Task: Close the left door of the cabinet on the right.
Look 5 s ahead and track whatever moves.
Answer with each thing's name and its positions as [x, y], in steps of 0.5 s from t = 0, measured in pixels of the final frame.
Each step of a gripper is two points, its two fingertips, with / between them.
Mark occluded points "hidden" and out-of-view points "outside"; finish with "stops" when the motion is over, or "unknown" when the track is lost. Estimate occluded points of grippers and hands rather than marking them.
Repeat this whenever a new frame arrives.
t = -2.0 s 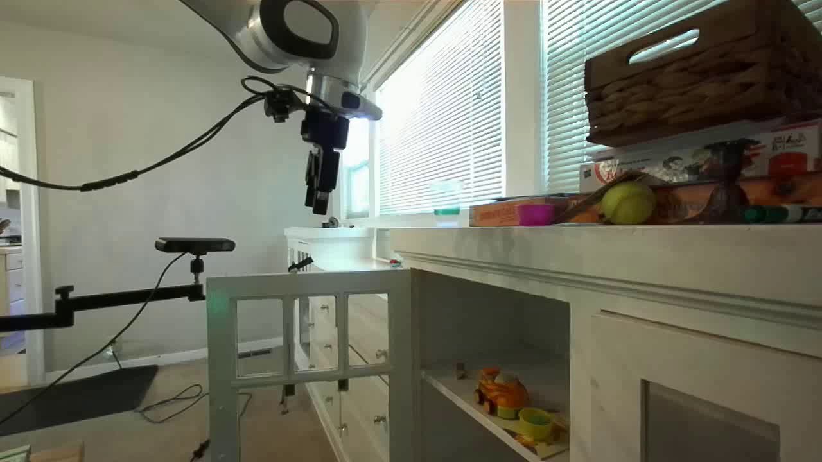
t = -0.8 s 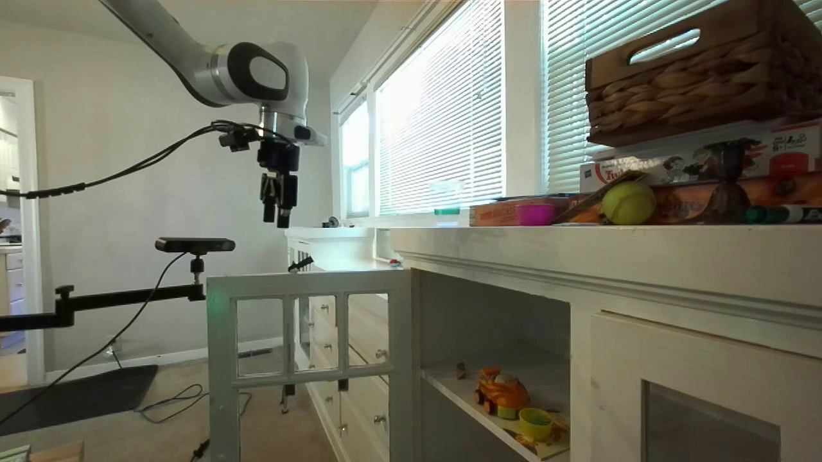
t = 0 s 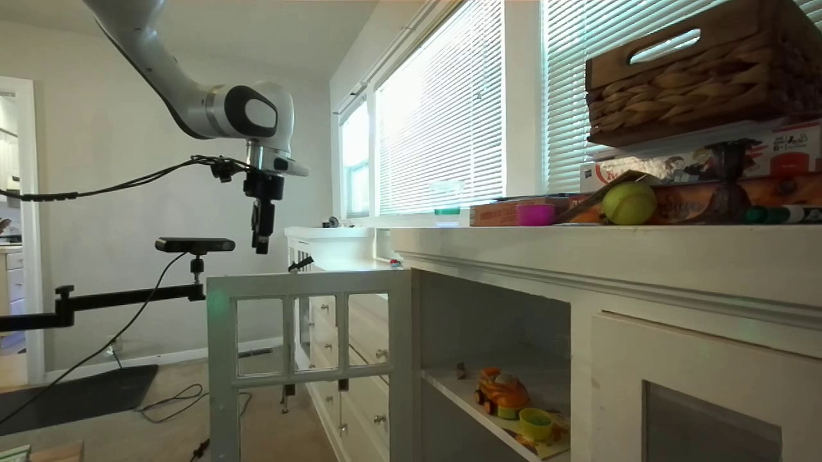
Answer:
gripper: [263, 253]/[258, 248] [264, 253]/[261, 248] [250, 257]/[255, 252] [244, 271]/[255, 264] [244, 282]/[256, 273] [247, 286]/[257, 279] [264, 290]/[273, 284] [270, 281]/[282, 279] [270, 271]/[287, 280] [275, 251]/[303, 273] [262, 229]/[290, 242]

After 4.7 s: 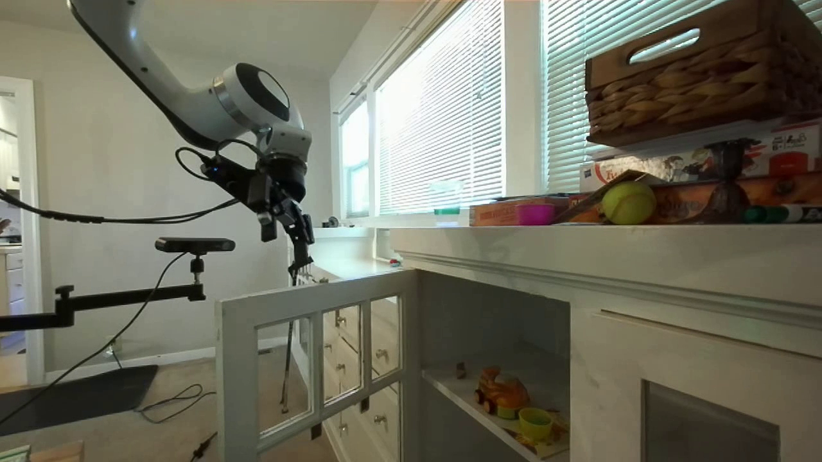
white glass-paned cabinet door: [316, 386] [316, 386] [317, 386] [318, 386] [322, 387] [332, 388] [355, 388] [378, 389] [396, 389] [402, 389] [407, 389]
gripper: [273, 240]/[303, 261] [255, 235]/[276, 242] [256, 287]/[270, 277] [266, 315]/[278, 299] [278, 321]/[291, 303] [299, 318]/[312, 301] [334, 309]/[349, 292] [357, 309]/[379, 292] [377, 311]/[405, 291] [381, 311]/[412, 289] [391, 311]/[425, 285]

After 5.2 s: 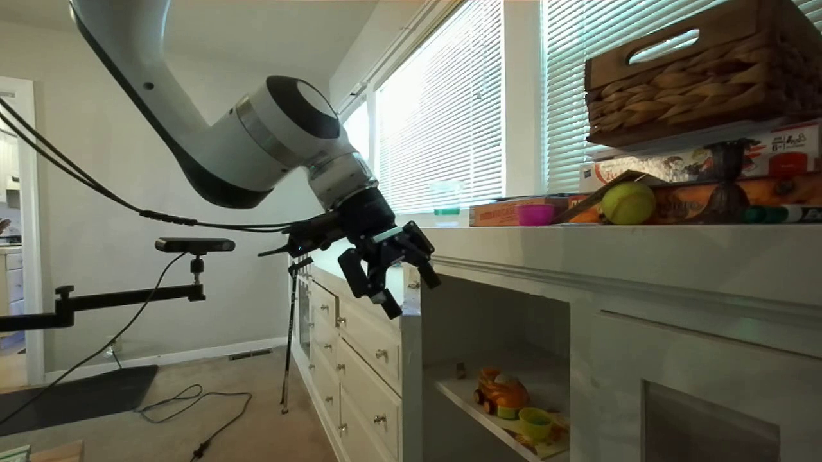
white glass-paned cabinet door: [411, 389] [424, 389] [406, 389] [375, 389] [367, 389] [367, 389] [370, 389] [379, 389] [388, 389] [453, 387] [482, 384]
gripper: [400, 314]/[435, 287] [427, 325]/[466, 292] [407, 325]/[447, 296] [351, 299]/[394, 281] [325, 245]/[354, 232] [307, 278]/[325, 264] [317, 326]/[335, 310] [335, 332]/[352, 317] [360, 327]/[376, 312] [397, 311]/[419, 291] [338, 307]/[358, 287]

